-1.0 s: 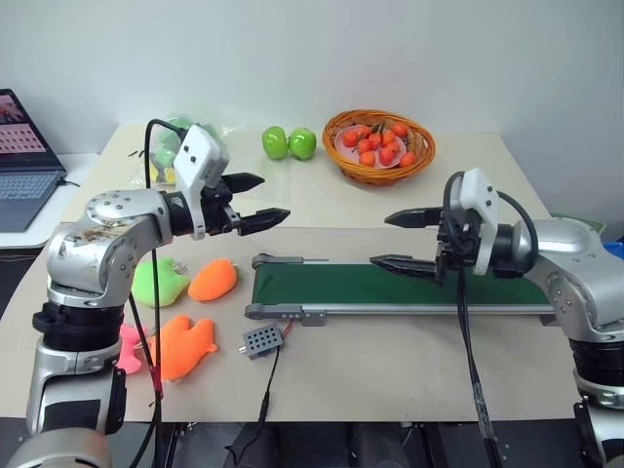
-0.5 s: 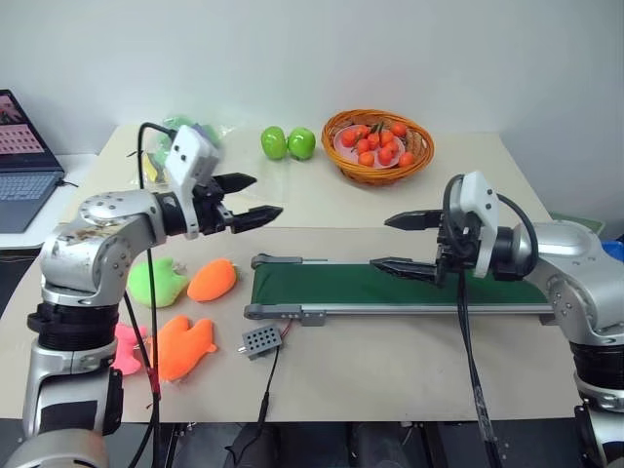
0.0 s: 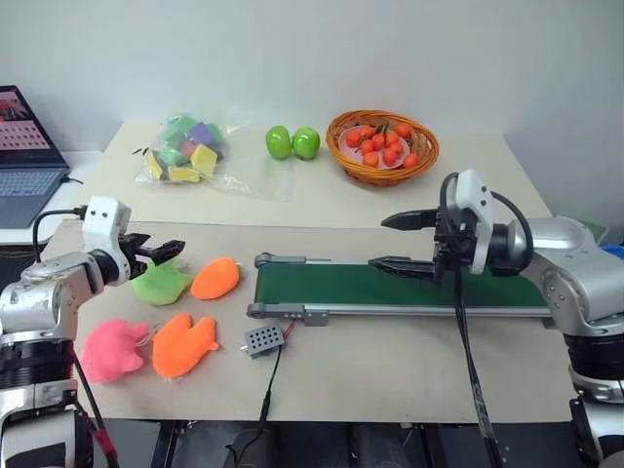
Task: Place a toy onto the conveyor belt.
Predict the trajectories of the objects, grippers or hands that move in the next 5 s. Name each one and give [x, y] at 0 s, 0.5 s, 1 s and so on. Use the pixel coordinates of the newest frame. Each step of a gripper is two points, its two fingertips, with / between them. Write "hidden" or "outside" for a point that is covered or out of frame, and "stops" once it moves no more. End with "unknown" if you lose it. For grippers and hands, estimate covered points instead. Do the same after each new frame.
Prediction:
pink plush toy: [110, 350] [110, 350] [110, 350] [110, 350] [113, 347] [101, 331] [119, 143] [214, 179] [262, 238] [285, 262] [300, 269]
left gripper: [150, 237]/[185, 243] [113, 263]/[126, 255] [31, 331]/[45, 303] [57, 386]/[57, 358] [112, 380]/[109, 343] [105, 351]/[107, 334] [124, 169]/[128, 155] [202, 191]/[206, 193] [254, 231]/[252, 246] [280, 252]/[274, 268] [290, 249]/[283, 273]
right gripper: [380, 223]/[368, 261] [377, 225]/[366, 263] [371, 227]/[361, 265] [363, 226]/[355, 265] [373, 222]/[366, 262] [376, 218]/[369, 259] [374, 220]/[366, 259] [374, 219]/[365, 259] [375, 218]/[364, 257] [381, 216]/[367, 255] [389, 216]/[373, 255]

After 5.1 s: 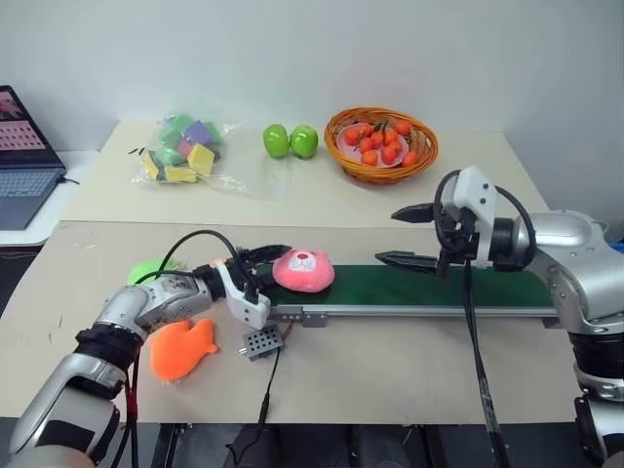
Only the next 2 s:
pink plush toy: [303, 270] [356, 272] [414, 272] [471, 272] [518, 273]
left gripper: [292, 248]/[284, 274] [272, 226]/[280, 261] [261, 222]/[275, 257] [264, 202]/[280, 237] [276, 190]/[293, 227]
right gripper: [391, 216]/[374, 255] [407, 224]/[393, 265] [414, 225]/[403, 266] [418, 215]/[405, 256] [419, 210]/[405, 251]

